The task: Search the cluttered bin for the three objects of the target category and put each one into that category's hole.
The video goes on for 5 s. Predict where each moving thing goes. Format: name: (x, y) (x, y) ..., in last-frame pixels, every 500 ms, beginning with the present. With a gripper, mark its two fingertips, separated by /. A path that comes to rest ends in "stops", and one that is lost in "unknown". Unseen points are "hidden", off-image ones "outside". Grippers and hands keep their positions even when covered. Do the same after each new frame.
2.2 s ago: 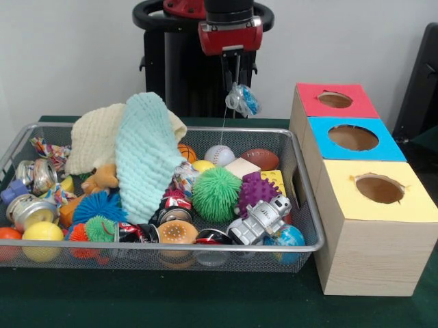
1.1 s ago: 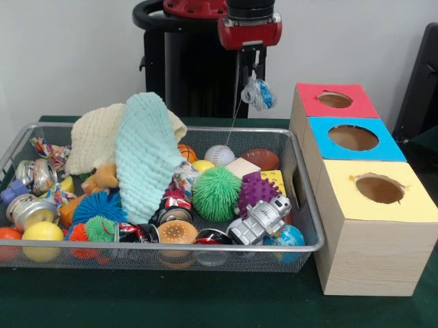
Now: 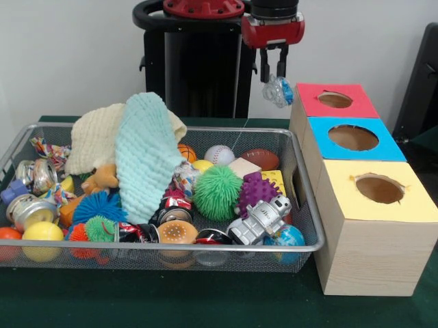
crushed clear plastic bottle with blue label: (278, 92) (283, 91) (224, 149) (206, 143) stops
gripper: (274, 79)/(268, 80) (280, 78)/(274, 79) (285, 78)/(285, 78) (285, 76)/(285, 76) (278, 74)/(278, 74) (256, 74)/(256, 74) (227, 80)/(227, 80) (224, 85)/(224, 85) (227, 86)/(221, 87) (234, 87)/(212, 89) (231, 97)/(210, 99)

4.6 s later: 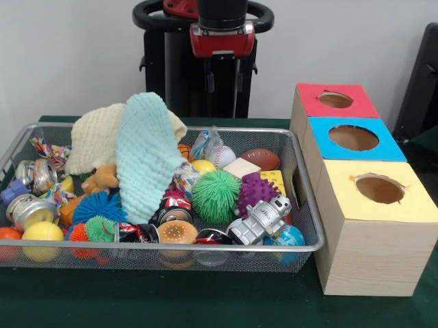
crushed clear plastic bottle with blue label: (207, 144) (207, 144) (207, 144) (207, 144) (212, 148) (217, 150) (208, 145) (205, 144) (205, 144) (205, 145) (213, 146)
gripper: (234, 88)/(212, 90) (230, 101)/(209, 104) (227, 110)/(206, 113) (226, 112)/(206, 116) (233, 128)/(214, 132) (235, 137)/(216, 141) (219, 138)/(200, 142) (211, 140)/(199, 142) (201, 140)/(201, 140) (199, 139)/(199, 139) (187, 126)/(183, 126)

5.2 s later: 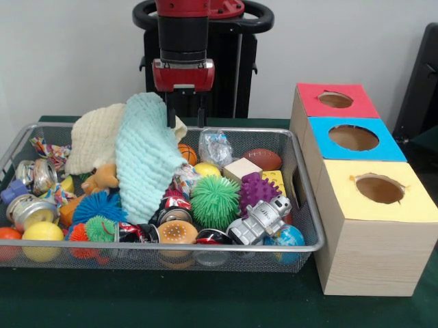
crushed clear plastic bottle with blue label: (216, 147) (216, 147) (216, 148) (216, 148) (215, 150) (200, 146) (193, 151) (188, 152) (186, 152) (192, 155) (196, 158)
gripper: (188, 126)/(181, 126) (199, 125)/(177, 126) (202, 125)/(179, 125) (223, 126)/(200, 127) (240, 132)/(218, 134) (240, 137)/(219, 139) (231, 140)/(210, 141) (208, 141)/(186, 142) (197, 141)/(175, 142) (205, 143)/(185, 144) (201, 144)/(201, 144)

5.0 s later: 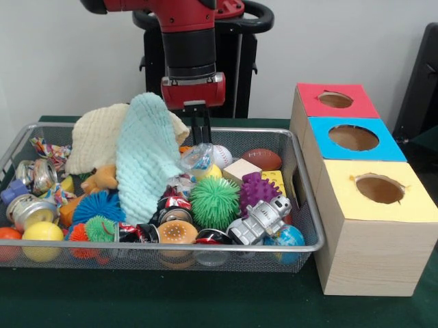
crushed clear plastic bottle with blue label: (196, 159) (195, 155) (191, 140) (196, 123) (224, 104) (256, 85) (270, 118) (275, 169) stops
gripper: (201, 144)/(201, 144) (200, 141)/(200, 141) (195, 121)/(195, 121) (195, 104)/(195, 104) (224, 84)/(224, 84) (260, 63)/(260, 63) (276, 58)/(276, 58) (282, 57)/(282, 57) (275, 70)/(275, 70) (278, 82)/(256, 82) (277, 90)/(255, 91)

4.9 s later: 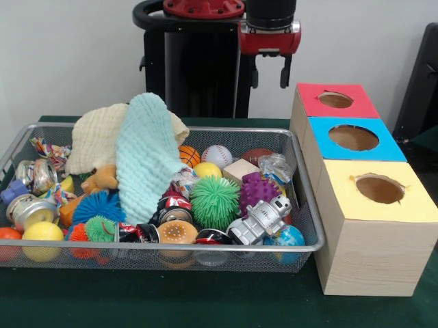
gripper: (277, 86)/(255, 86) (278, 113)/(257, 115) (279, 119)/(258, 122) (280, 123)/(260, 126) (275, 127)/(255, 129) (271, 128)/(252, 130) (269, 133)/(249, 135) (264, 131)/(244, 133) (257, 121)/(237, 122) (257, 116)/(235, 117) (262, 118)/(239, 118)

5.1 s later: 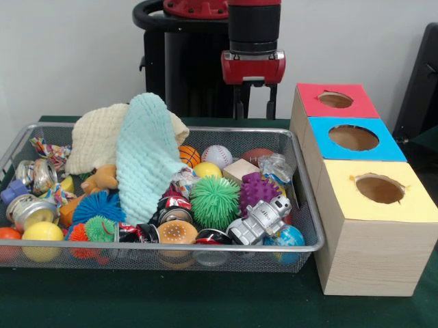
crushed clear plastic bottle with blue label: (275, 169) (275, 169) (275, 169) (274, 170) (272, 172) (270, 174) (269, 175) (270, 172) (271, 159) (266, 146) (260, 135)
gripper: (263, 120)/(241, 120) (268, 135)/(245, 136) (273, 155)/(251, 156) (277, 162)/(256, 164) (276, 164)/(254, 167) (267, 166)/(261, 167) (265, 167)/(265, 167) (268, 166)/(268, 166) (271, 150)/(271, 150) (266, 136)/(266, 136) (261, 125)/(261, 125)

